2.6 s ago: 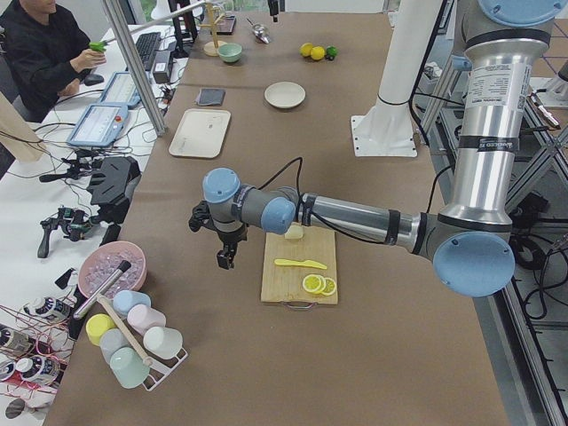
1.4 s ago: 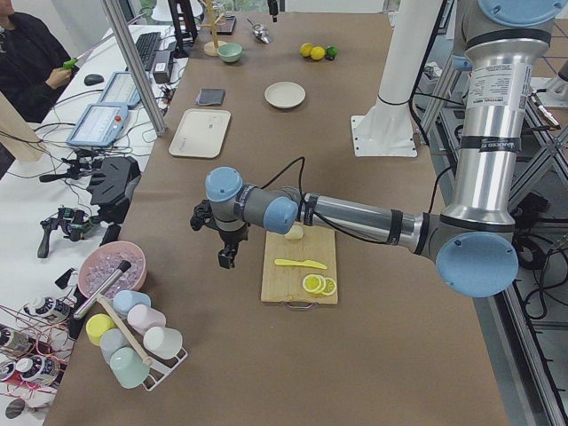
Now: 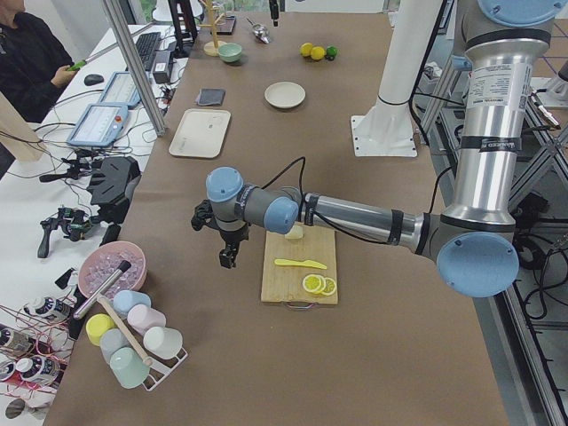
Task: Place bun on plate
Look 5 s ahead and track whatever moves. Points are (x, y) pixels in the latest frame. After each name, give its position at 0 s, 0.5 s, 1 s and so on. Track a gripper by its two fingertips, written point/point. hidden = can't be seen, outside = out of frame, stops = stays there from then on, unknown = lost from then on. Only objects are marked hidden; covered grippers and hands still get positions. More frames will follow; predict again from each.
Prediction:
round cream plate: (285, 95) (285, 95) (285, 95) (284, 96) (283, 97) (282, 99) (277, 115) (276, 124) (277, 130) stops
left gripper: (225, 267)/(233, 267) (225, 266)/(233, 266) (225, 266)/(233, 266) (226, 263)/(234, 263) (226, 260)/(234, 260) (229, 255)/(236, 255) (265, 230)/(266, 227) (286, 232)/(285, 225) (298, 244)/(296, 234) stops
right gripper: (276, 27)/(276, 24) (281, 47)/(281, 44) (285, 68)/(285, 65) (286, 80)/(286, 77) (284, 85)/(284, 82) (281, 90)/(281, 87) (279, 103)/(279, 100) (278, 111)/(278, 109) (279, 117)/(279, 114) (275, 109)/(276, 105) (272, 100)/(273, 96)

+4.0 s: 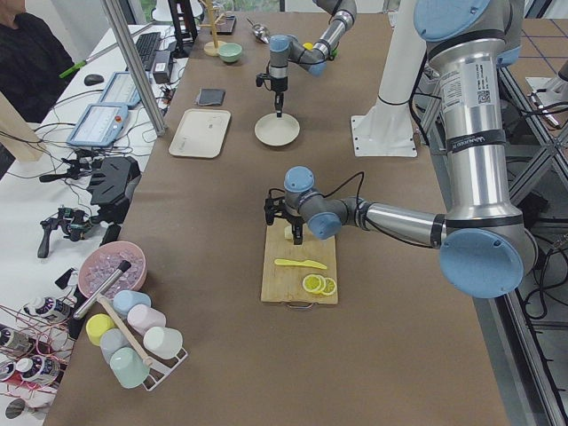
pale round bun: (294, 232) (294, 232) (294, 232) (290, 213) (284, 179) (277, 144) (279, 132) stops
left gripper: (298, 244)/(296, 234) (298, 242)/(296, 234) (298, 240)/(296, 233) (294, 220)/(294, 214) (287, 184)/(289, 178) (279, 147)/(283, 143) (280, 134)/(285, 129) (277, 134)/(283, 129) (273, 137)/(277, 132) (268, 140)/(271, 136) (247, 176)/(253, 175)
right gripper: (279, 117)/(279, 114) (275, 109)/(276, 106) (272, 101)/(273, 97) (273, 89)/(273, 84) (277, 73)/(277, 69) (280, 57)/(281, 54) (281, 53)/(281, 49) (281, 52)/(281, 48) (280, 50)/(280, 47) (280, 49)/(280, 46) (278, 43)/(278, 39)

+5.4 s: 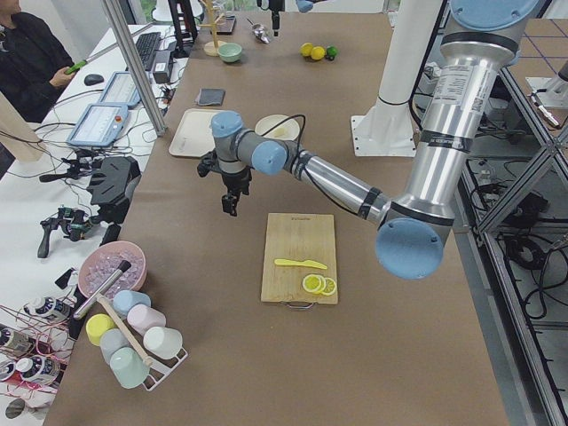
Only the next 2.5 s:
left gripper: (226, 213)/(235, 216) (228, 231)/(238, 232) (230, 249)/(241, 249) (232, 268)/(244, 265) (233, 265)/(245, 262) (234, 262)/(246, 259)
right gripper: (276, 36)/(276, 33) (277, 31)/(278, 28) (279, 26)/(280, 23) (280, 21)/(281, 19) stops

